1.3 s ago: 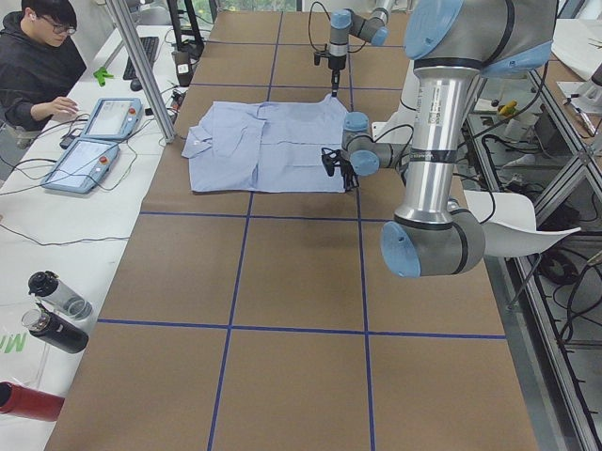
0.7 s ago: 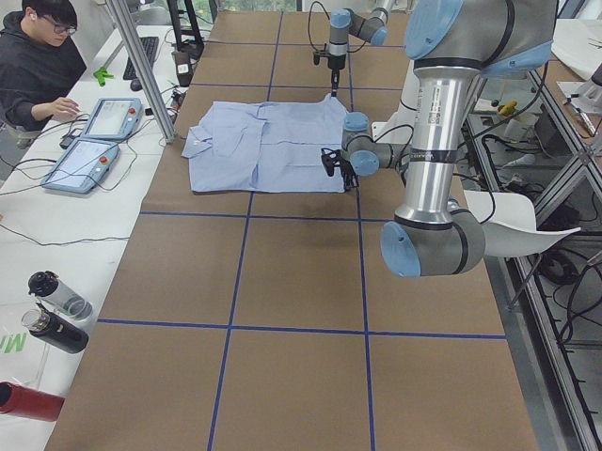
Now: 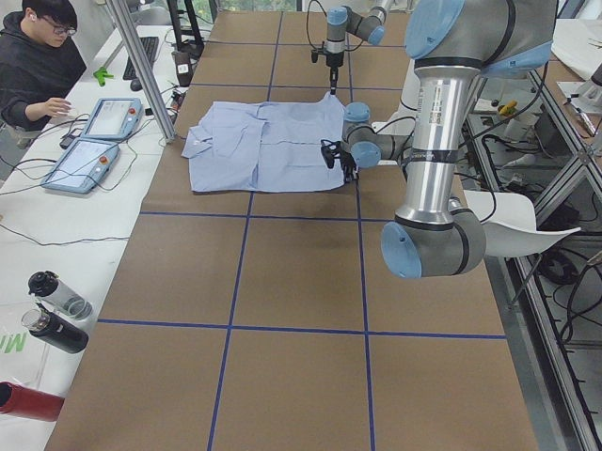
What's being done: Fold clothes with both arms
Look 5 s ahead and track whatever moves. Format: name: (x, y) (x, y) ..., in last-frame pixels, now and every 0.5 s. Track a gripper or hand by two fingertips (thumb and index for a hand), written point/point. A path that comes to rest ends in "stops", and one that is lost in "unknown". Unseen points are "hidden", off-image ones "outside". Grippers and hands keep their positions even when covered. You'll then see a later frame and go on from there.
light blue shirt: (267, 146) (277, 145) (287, 144) (296, 143) (289, 144) (280, 145) (272, 147) (265, 148) (261, 150) stops
human hand on the left: (68, 105)/(69, 114) (62, 101)/(62, 110) (56, 97)/(55, 106) (50, 93)/(48, 102) (57, 92)/(56, 101) (65, 92)/(65, 100) (72, 91)/(74, 99) (77, 94)/(80, 102) (81, 79)/(86, 88) (81, 59)/(87, 66) (80, 72)/(84, 79)
robot's left gripper: (346, 184)/(346, 183) (353, 162)/(353, 161) (373, 151)/(373, 151) (385, 152)/(385, 152) (343, 151)/(343, 151) (287, 160)/(287, 160) (243, 168)/(243, 167) (220, 177)/(220, 177) (217, 186)/(217, 186) (218, 184)/(218, 184) (218, 188)/(218, 178)
robot's right gripper: (333, 95)/(333, 95) (339, 87)/(339, 87) (359, 75)/(359, 74) (364, 72)/(364, 72) (332, 76)/(332, 76) (295, 84)/(295, 84) (258, 88)/(258, 88) (242, 91)/(242, 91) (238, 95)/(239, 95) (239, 96)/(239, 96) (243, 96)/(247, 93)

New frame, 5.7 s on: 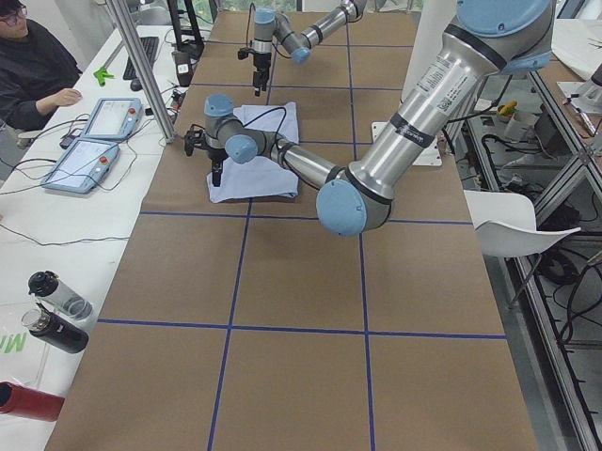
light blue shirt: (255, 153) (255, 153) (255, 153) (255, 153) (255, 153) (259, 150) (278, 140) (298, 131) (318, 124) (332, 118) (332, 118)
human hand on the left: (77, 92)/(80, 99) (90, 92)/(95, 99) (102, 92)/(110, 99) (100, 90)/(107, 96) (91, 87)/(96, 93) (73, 97)/(74, 104) (73, 95)/(76, 104) (74, 94)/(77, 102) (75, 93)/(78, 101) (75, 93)/(78, 101) (72, 97)/(77, 105)
robot's left gripper: (217, 186)/(219, 166) (217, 181)/(219, 162) (218, 177)/(220, 157) (217, 178)/(220, 158) (217, 178)/(220, 159) (217, 179)/(220, 159) (217, 179)/(219, 160) (217, 180)/(219, 160) (217, 179)/(219, 159) (227, 176)/(229, 155) (285, 155)/(283, 134)
robot's right gripper: (259, 97)/(265, 92) (279, 104)/(284, 99) (284, 108)/(288, 103) (284, 109)/(286, 106) (285, 108)/(285, 108) (293, 103)/(293, 102) (317, 87)/(318, 87) (351, 85)/(351, 85) (383, 78)/(383, 78) (375, 79)/(374, 77) (333, 65)/(333, 66)

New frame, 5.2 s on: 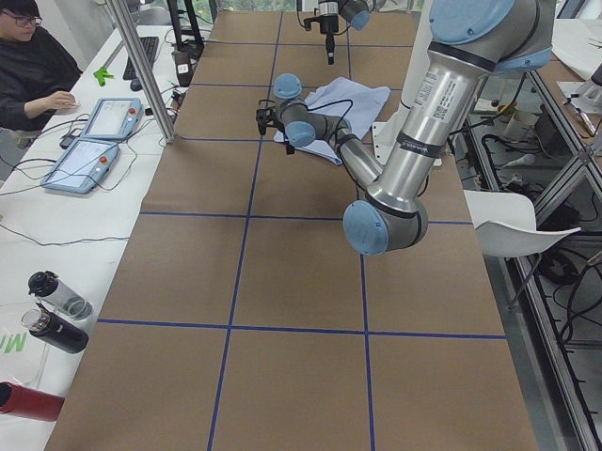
light blue shirt: (332, 118) (332, 118) (332, 118) (332, 118) (331, 118) (328, 118) (314, 122) (303, 126) (293, 129) (284, 132) (281, 134)
human hand on the left: (71, 98)/(76, 107) (70, 89)/(74, 98) (69, 81)/(72, 90) (68, 78)/(71, 87) (68, 77)/(71, 86) (67, 76)/(70, 86) (66, 76)/(69, 86) (66, 76)/(69, 86) (66, 77)/(69, 86) (67, 77)/(70, 87) (69, 86)/(70, 94)
robot's left gripper: (304, 149)/(299, 129) (337, 152)/(329, 136) (344, 162)/(336, 148) (344, 166)/(337, 156) (341, 160)/(341, 159) (335, 153)/(335, 153) (287, 152)/(286, 151) (247, 153)/(247, 153) (224, 144)/(224, 144) (218, 142)/(218, 141) (217, 144)/(217, 127)
robot's right gripper: (326, 63)/(326, 64) (321, 63)/(321, 64) (320, 65)/(320, 66) (319, 66)/(319, 67) (318, 68)/(319, 68) (317, 68)/(318, 68) (316, 69)/(317, 68) (313, 68)/(314, 67) (310, 67)/(312, 67) (308, 69)/(310, 68) (297, 80)/(300, 78)

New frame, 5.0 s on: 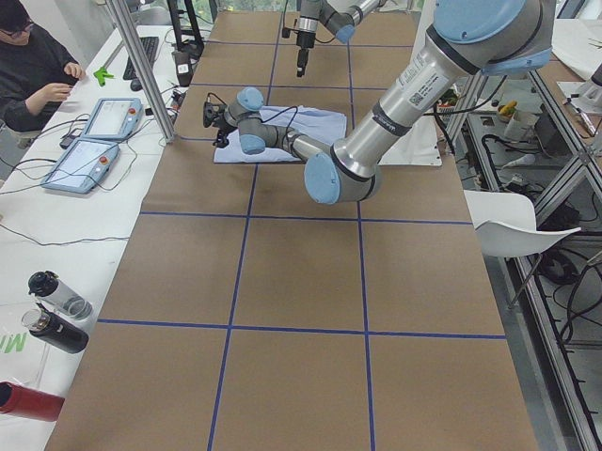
human hand on the left: (69, 86)/(70, 95) (67, 97)/(70, 105) (66, 106)/(71, 115) (73, 104)/(79, 113) (81, 102)/(88, 111) (90, 100)/(93, 108) (89, 101)/(93, 108) (94, 95)/(98, 102) (98, 90)/(104, 96) (103, 85)/(109, 90) (103, 85)/(109, 91)
human hand on the right: (73, 75)/(81, 78) (66, 80)/(73, 86) (59, 85)/(66, 93) outside outside outside outside outside outside outside outside
robot's left gripper: (218, 144)/(218, 126) (227, 138)/(228, 116) (228, 138)/(229, 115) (228, 137)/(229, 115) (228, 137)/(229, 115) (228, 137)/(229, 115) (234, 138)/(234, 115) (277, 139)/(272, 117) (326, 140)/(317, 121) (342, 151)/(332, 134) (344, 161)/(334, 145)
robot's right gripper: (296, 82)/(299, 79) (289, 102)/(292, 95) (300, 116)/(300, 105) (306, 116)/(304, 103) (306, 111)/(304, 97) (306, 103)/(305, 89) (307, 100)/(306, 86) (313, 94)/(310, 82) (317, 86)/(314, 75) stops

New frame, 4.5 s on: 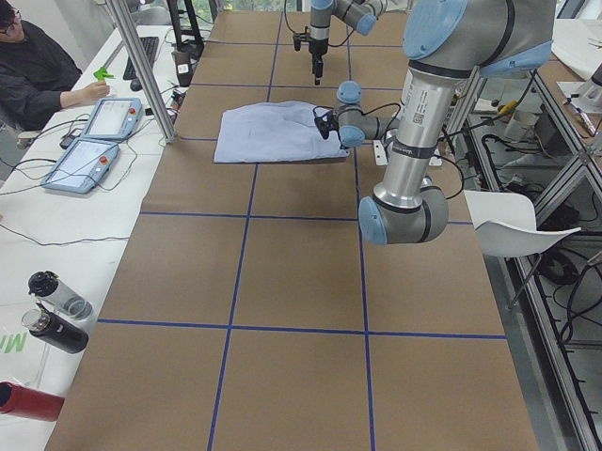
robot's left gripper: (342, 150)/(332, 133) (344, 161)/(334, 145) (347, 159)/(337, 144) (348, 157)/(341, 146) (345, 148)/(345, 147) (346, 137)/(346, 137) stops
robot's right gripper: (317, 85)/(315, 75) (317, 86)/(315, 75) (317, 86)/(315, 75) (317, 86)/(315, 75) (317, 86)/(315, 75) (319, 90)/(320, 80) (327, 105)/(332, 96) (333, 116)/(341, 106) (335, 121)/(343, 110) stops

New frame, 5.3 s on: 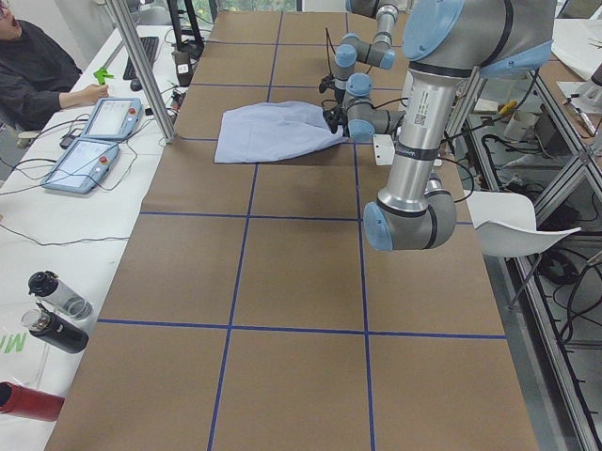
light blue shirt: (279, 132) (279, 132) (279, 132) (280, 131) (289, 129) (291, 128) (291, 127) (292, 127) (284, 125) (278, 124) (277, 125)
robot's left gripper: (345, 135)/(345, 135) (345, 135)/(344, 135) (343, 135)/(343, 135) (344, 134)/(344, 134) (349, 129)/(349, 129) (364, 125)/(363, 125) (352, 118)/(352, 117) (311, 114)/(311, 114) (279, 122)/(279, 122) (266, 130)/(266, 129) (256, 137)/(256, 137)
robot's right gripper: (339, 124)/(345, 114) (340, 123)/(344, 117) (341, 120)/(341, 120) (340, 115)/(340, 114) (347, 107)/(347, 107) (362, 101)/(363, 101) (344, 91)/(345, 90) (314, 86)/(314, 86) (284, 89)/(284, 89) (266, 98)/(267, 97) (263, 98)/(263, 98)

